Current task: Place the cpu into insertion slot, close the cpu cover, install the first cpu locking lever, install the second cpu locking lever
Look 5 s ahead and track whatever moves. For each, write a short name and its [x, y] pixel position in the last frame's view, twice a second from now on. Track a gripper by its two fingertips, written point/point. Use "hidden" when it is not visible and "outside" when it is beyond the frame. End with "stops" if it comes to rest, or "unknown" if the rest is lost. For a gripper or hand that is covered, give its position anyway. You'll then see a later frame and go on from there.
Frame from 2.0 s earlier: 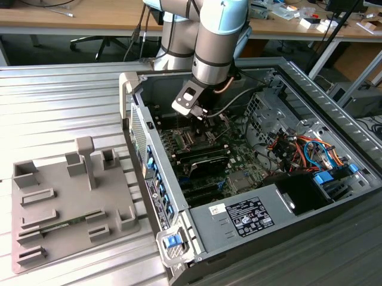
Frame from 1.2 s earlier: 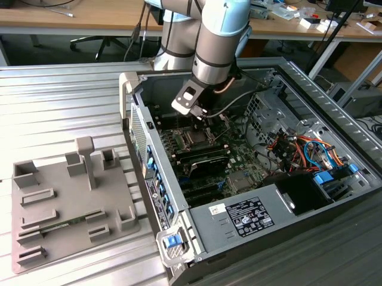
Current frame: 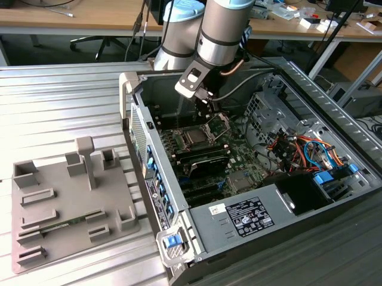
gripper: [201, 116]/[200, 116] [201, 116]/[200, 116] [201, 116]/[201, 116] [203, 118]/[203, 118] [208, 117]/[208, 117] [216, 116]/[216, 116] [223, 114]/[223, 114] [231, 113]/[231, 113] [235, 113]/[235, 112] [235, 114]/[234, 114] [231, 115]/[230, 115]

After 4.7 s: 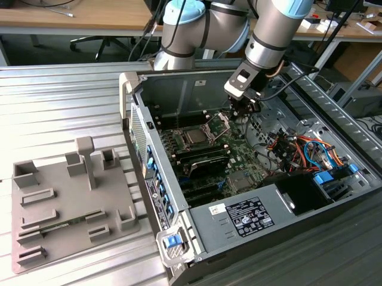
metal CPU socket cover: [217, 126] [215, 126] [213, 125] [206, 129] [196, 136] stops
gripper: [233, 115]/[233, 115] [229, 116]/[229, 116] [223, 117]/[223, 117] [219, 118]/[218, 117] [216, 119]/[216, 119] [215, 121]/[215, 121] [209, 123]/[209, 123] [205, 125]/[205, 125] [202, 128]/[202, 128] [197, 130]/[197, 130] [193, 132]/[193, 131]

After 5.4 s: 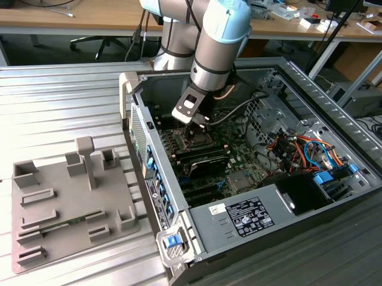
gripper: [192, 134]/[192, 133] [192, 133]/[192, 133] [196, 132]/[196, 131] [201, 128]/[201, 128] [203, 123]/[203, 123] [203, 123]/[203, 123] [203, 123]/[203, 123] [203, 123]/[203, 123] [197, 126]/[197, 126] [193, 131]/[193, 130] [192, 134]/[192, 134]

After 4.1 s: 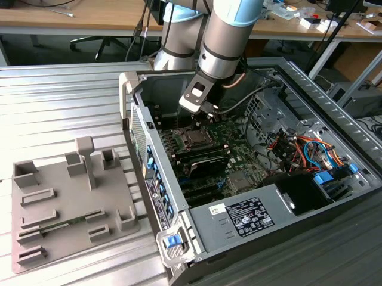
gripper: [196, 127]/[196, 127] [193, 131]/[193, 131] [192, 134]/[192, 134] [193, 134]/[192, 133] [198, 129]/[198, 129] [203, 124]/[202, 124] [204, 120]/[204, 119] stops

